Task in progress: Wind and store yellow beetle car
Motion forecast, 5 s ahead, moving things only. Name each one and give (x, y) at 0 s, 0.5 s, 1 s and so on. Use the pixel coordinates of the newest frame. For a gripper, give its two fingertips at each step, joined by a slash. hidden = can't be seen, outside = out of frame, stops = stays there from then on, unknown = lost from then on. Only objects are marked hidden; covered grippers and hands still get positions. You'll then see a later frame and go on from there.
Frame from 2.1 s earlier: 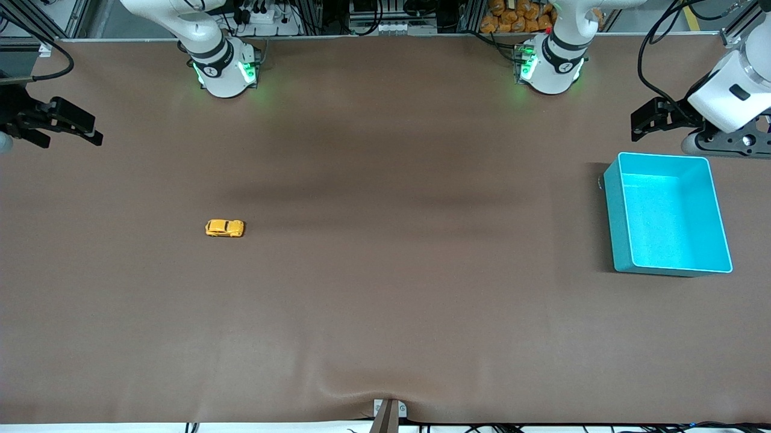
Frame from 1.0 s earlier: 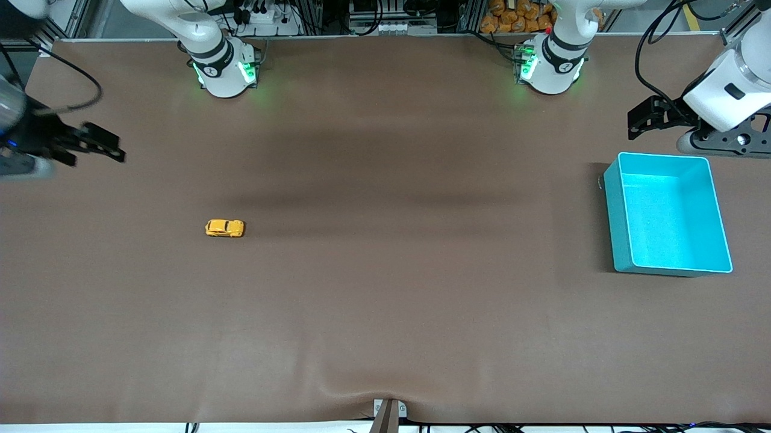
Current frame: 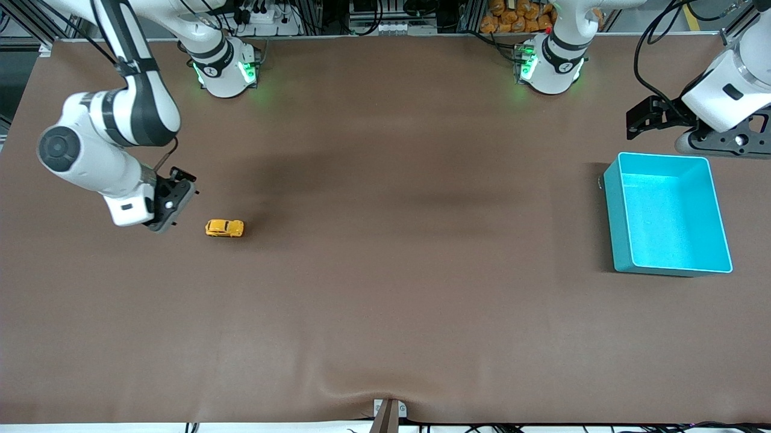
yellow beetle toy car: (225, 227) (225, 227) (225, 227) (225, 227) (225, 227) (225, 227) (226, 227) (225, 227) (217, 229) (208, 229) (199, 230)
robot's right gripper: (174, 222)/(194, 193) (196, 230)/(205, 205) (205, 236)/(211, 213) (214, 235)/(218, 215) (220, 235)/(223, 216) (222, 233)/(224, 219) (223, 233)/(225, 220) (223, 233)/(224, 221) (215, 234)/(216, 222) (211, 234)/(212, 222) (196, 234)/(198, 222)

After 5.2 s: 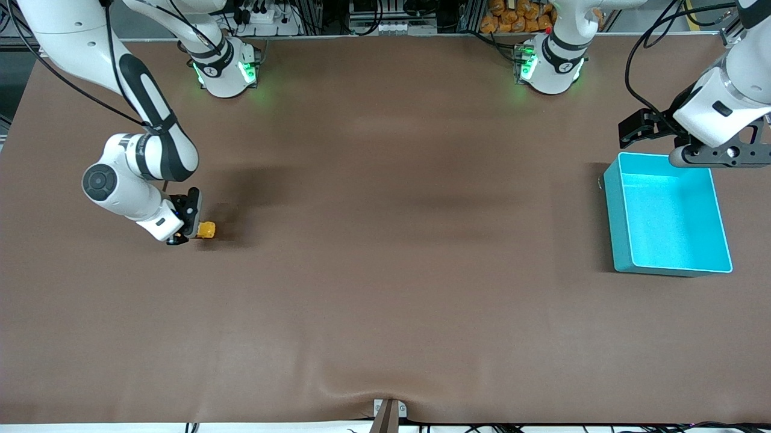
yellow beetle toy car: (196, 230) (186, 230) (178, 230) (169, 230) (160, 230) (151, 231) (144, 231) (140, 231) (180, 231) (313, 226) (446, 213)
robot's right gripper: (193, 234)/(195, 222) (183, 235)/(185, 223) (173, 235)/(175, 223) (165, 235)/(167, 223) (156, 235)/(158, 223) (147, 236)/(149, 224) (138, 237)/(140, 224) (135, 238)/(138, 224) (115, 252)/(120, 221) (98, 250)/(106, 218) (98, 250)/(107, 218)

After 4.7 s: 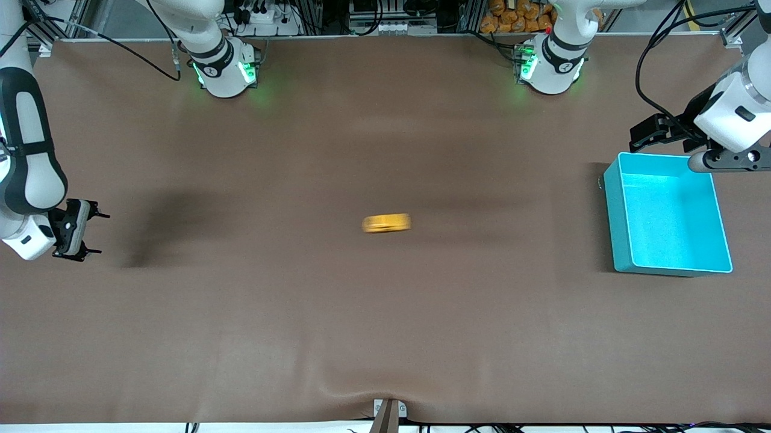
yellow beetle toy car: (387, 223) (482, 207) (578, 192) (578, 192) (578, 192) (578, 192) (578, 192) (578, 192) (578, 192) (579, 193) (585, 198)
robot's left gripper: (633, 149)/(682, 148) (634, 149)/(683, 148) (626, 167)/(671, 164) (591, 201)/(624, 185) (577, 206)/(599, 183) (589, 206)/(605, 180) (586, 205)/(598, 178) (584, 203)/(594, 175) (580, 201)/(588, 175) (579, 199)/(583, 186) (581, 204)/(585, 191)
robot's right gripper: (98, 250)/(106, 218) (99, 250)/(107, 218) (93, 255)/(104, 223) (81, 267)/(100, 232) (71, 265)/(99, 230) (42, 260)/(84, 233) (11, 230)/(62, 217) (7, 193)/(59, 185) (8, 156)/(59, 151) (11, 153)/(62, 147) (21, 151)/(70, 145)

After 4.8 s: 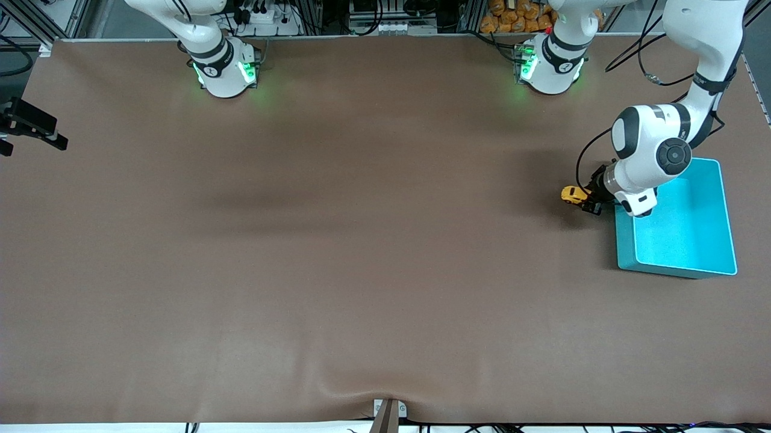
yellow beetle toy car: (579, 197) (592, 199) (632, 197) (670, 194) (672, 205) (668, 212) (664, 215) stops
robot's left gripper: (581, 204)/(585, 191) (588, 208)/(593, 194) (629, 205)/(640, 194) (671, 194)/(687, 187) (664, 210)/(679, 207) (662, 214)/(678, 212) (659, 216)/(676, 214) (659, 222)/(692, 217) (675, 221)/(713, 217) (685, 197)/(733, 195) (657, 172)/(707, 170)
robot's right gripper: (14, 151)/(65, 145) (32, 145)/(80, 142) stops

